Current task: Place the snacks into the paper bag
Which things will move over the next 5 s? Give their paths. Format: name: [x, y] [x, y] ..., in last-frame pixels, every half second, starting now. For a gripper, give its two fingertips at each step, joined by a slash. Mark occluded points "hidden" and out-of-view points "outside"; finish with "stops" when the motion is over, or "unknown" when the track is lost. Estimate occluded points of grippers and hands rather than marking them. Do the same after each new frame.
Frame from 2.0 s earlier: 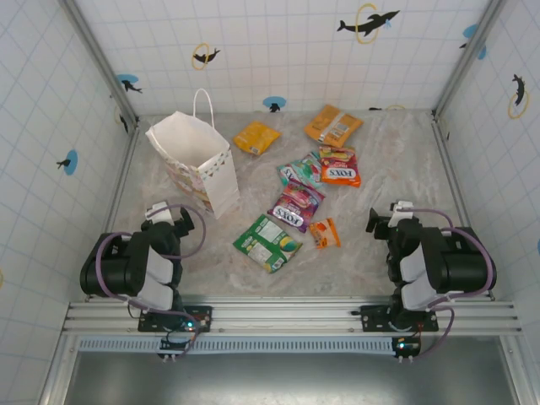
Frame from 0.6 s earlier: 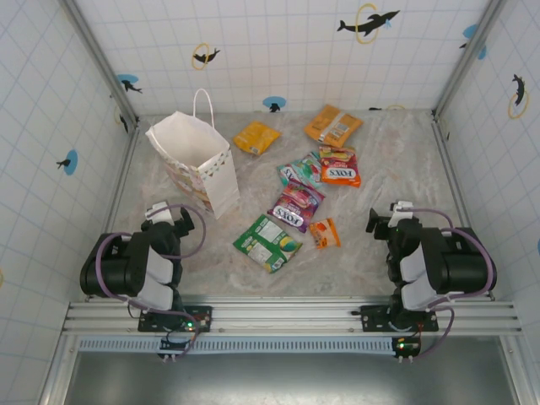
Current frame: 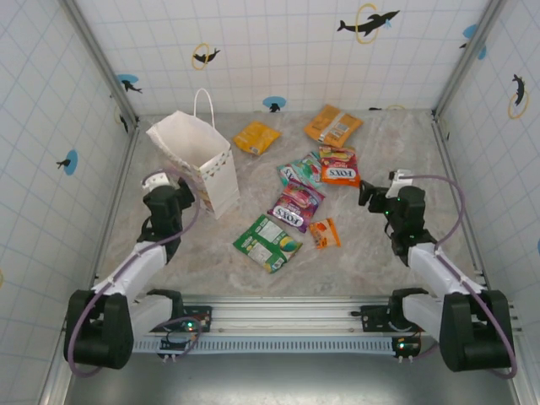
white patterned paper bag: [198, 160] [206, 158] [206, 158] [206, 158] [206, 158] [208, 158] [210, 154] [211, 156] [211, 164] [212, 173] [212, 175]
robot's left gripper: [157, 189]/[181, 180] [180, 191]/[201, 186] [206, 166]/[224, 165] [227, 129]/[248, 125] [211, 128]/[230, 120] [224, 130]/[235, 124] [227, 126]/[228, 126] [218, 152]/[218, 152] [221, 169]/[221, 169] [221, 171]/[222, 172] [208, 162]/[228, 170]
robot's right gripper: [361, 181]/[389, 184] [319, 189]/[345, 185] [291, 195]/[315, 188] [288, 192]/[312, 188] [290, 193]/[315, 190] [291, 191]/[316, 189] [297, 194]/[322, 193] [298, 194]/[321, 194] [294, 197]/[317, 198] stops

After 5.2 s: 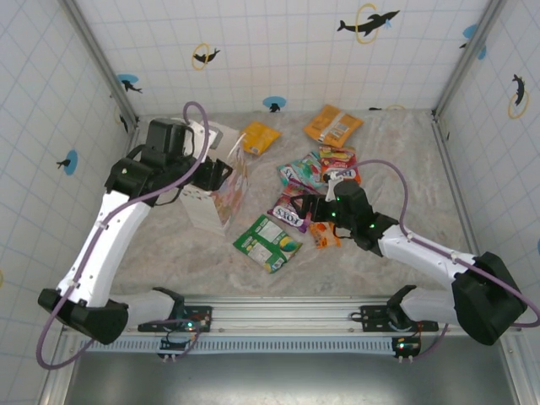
purple Fox's candy packet: [296, 205] [296, 205] [296, 205] [296, 202] [295, 199] [289, 195] [282, 191] [278, 187] [273, 183] [261, 165] [231, 122]
robot's left gripper: [212, 163]/[231, 171] [226, 186]/[241, 194] [230, 184]/[244, 193] [232, 183]/[246, 192] [233, 178]/[247, 188] [235, 168]/[250, 178] [246, 170]/[258, 179] [250, 174]/[260, 184] [259, 180]/[263, 188] [254, 179]/[256, 181] [225, 126]/[229, 128]
robot's right gripper: [292, 199]/[315, 200] [309, 210]/[326, 214] [307, 206]/[319, 211] [303, 201]/[309, 203] [306, 192]/[306, 192] [312, 177]/[312, 177] [297, 185]/[297, 185] [291, 180]/[291, 180] [288, 177]/[288, 177] [290, 172]/[294, 166] [294, 172]/[301, 166]

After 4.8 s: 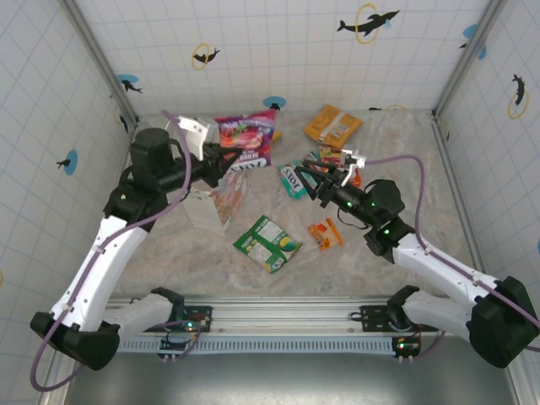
purple Fox's candy packet: [246, 141] [209, 94] [205, 129] hidden hidden hidden hidden hidden hidden hidden hidden
green snack packet: [267, 244] [267, 244] [267, 244] [267, 244] [267, 244] [267, 244] [267, 244] [267, 244] [267, 246] [266, 243] [273, 226]
robot's left gripper: [238, 149]/[241, 151] [205, 108]/[210, 109] [203, 137]/[208, 138] [198, 143]/[212, 145] [206, 151]/[223, 156] [216, 177]/[232, 185] [216, 183]/[232, 191] [217, 186]/[232, 193] [220, 184]/[234, 192] [225, 186]/[238, 195] [235, 204]/[243, 216]
robot's right gripper: [297, 168]/[304, 162] [290, 176]/[298, 171] [284, 185]/[293, 182] [283, 192]/[293, 190] [280, 219]/[294, 220] [286, 250]/[300, 255] [279, 250]/[292, 256] [287, 251]/[293, 254] [290, 249]/[290, 249] [289, 245]/[289, 245] [289, 222]/[289, 222]

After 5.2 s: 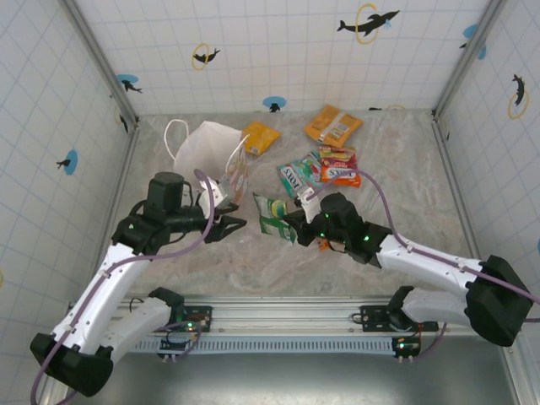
green snack packet: [276, 219] [266, 228] [262, 232] [263, 227] [263, 198] [253, 129] [232, 91] [217, 101] [211, 135] [204, 162] [201, 167]
robot's left gripper: [238, 209]/[245, 222] [248, 214]/[254, 233] [253, 218]/[257, 236] [256, 226]/[257, 231] [254, 194]/[256, 198] [243, 116]/[247, 119] [218, 92]/[223, 93] [207, 117]/[213, 118] [208, 143]/[213, 144] [206, 141]/[211, 142] [197, 152]/[202, 153]
robot's right gripper: [284, 218]/[284, 218] [279, 223]/[279, 223] [275, 225]/[275, 225] [276, 224]/[276, 224] [290, 211]/[300, 196] [285, 209]/[296, 198] [280, 216]/[291, 206] [280, 222]/[291, 213] stops

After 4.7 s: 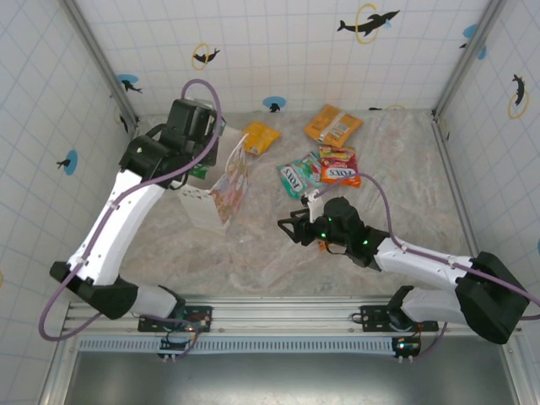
green snack packet: [201, 160] [201, 172] [203, 177] hidden [205, 177] stops
small orange snack packet: [325, 234] [325, 234] [325, 234] [325, 234] [325, 234] [325, 233] [324, 229] [316, 226] [297, 222] [278, 219] [271, 211]
robot's left gripper: [199, 140]/[204, 141] [201, 158]/[206, 159] [205, 149]/[218, 152] [215, 164]/[229, 168] [238, 206]/[247, 213] [245, 215]/[252, 221] [247, 214]/[254, 220] [246, 208]/[253, 214] [246, 201]/[254, 206] [250, 200]/[258, 206] [255, 203]/[262, 209]
robot's right gripper: [279, 222]/[290, 215] [279, 222]/[290, 215] [280, 223]/[292, 216] [302, 220]/[317, 217] [327, 226]/[341, 224] [328, 232]/[338, 230] [329, 230]/[330, 230] [323, 223]/[323, 222] [298, 224]/[299, 224] [284, 219]/[284, 218] [281, 216]/[281, 216]

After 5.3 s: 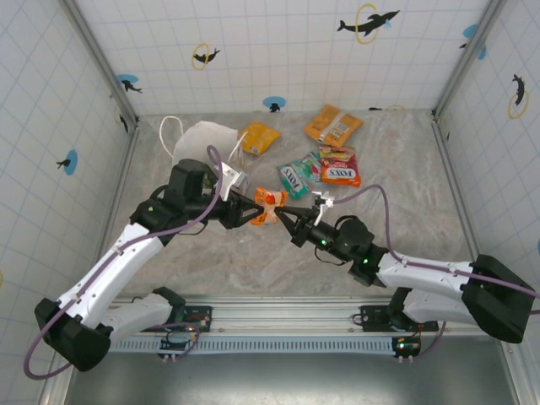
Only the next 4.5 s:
small orange snack packet: [268, 206] [263, 193] [258, 180] [233, 153] [203, 123] [208, 159] hidden hidden hidden hidden
robot's left gripper: [256, 205]/[262, 210] [258, 207]/[260, 208] [253, 189]/[254, 189] [235, 133]/[236, 133] [191, 115]/[192, 115] [193, 141]/[205, 142] [213, 137]/[225, 140] [251, 136]/[262, 141] [297, 140]/[308, 148] [323, 159]/[333, 165]
robot's right gripper: [276, 208]/[277, 208] [274, 209]/[274, 209] [275, 209]/[282, 205] [271, 215]/[280, 209] [272, 218]/[281, 212] [273, 218]/[283, 212] [289, 206]/[300, 203] [329, 181]/[343, 183] [342, 174]/[355, 177] [350, 165]/[360, 170]

